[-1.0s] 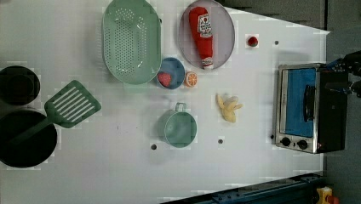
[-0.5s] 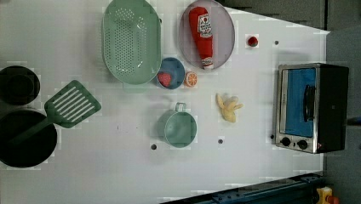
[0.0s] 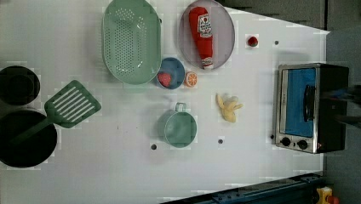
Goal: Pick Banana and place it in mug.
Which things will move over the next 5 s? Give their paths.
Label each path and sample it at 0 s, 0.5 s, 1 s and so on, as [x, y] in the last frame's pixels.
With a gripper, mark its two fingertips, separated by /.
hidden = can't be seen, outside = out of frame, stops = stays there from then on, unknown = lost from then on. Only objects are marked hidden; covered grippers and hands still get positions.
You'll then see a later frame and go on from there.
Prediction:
yellow peeled toy banana: [228, 108] [228, 108] [228, 108] [228, 107] [228, 102] [229, 100] [243, 99] [279, 100] [294, 91] [238, 111] [195, 112]
robot gripper: [320, 96]/[335, 118] [260, 107]/[277, 121] [241, 104]/[259, 115] [220, 109]/[237, 116] [215, 105]/[231, 112] [219, 103]/[229, 108] [236, 103]/[243, 107] [270, 105]/[278, 108] [284, 97]/[291, 100] [228, 116]/[234, 119] [184, 117]/[191, 121]

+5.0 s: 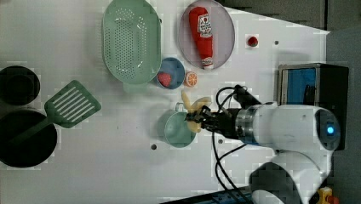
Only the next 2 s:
yellow peeled toy banana: [195, 112] [188, 113] [187, 110] [170, 106] [151, 103]
robot gripper: [185, 117]/[191, 121] [177, 116]/[195, 126] [190, 113]/[210, 128] [254, 98]/[271, 121] [319, 82]/[333, 111]

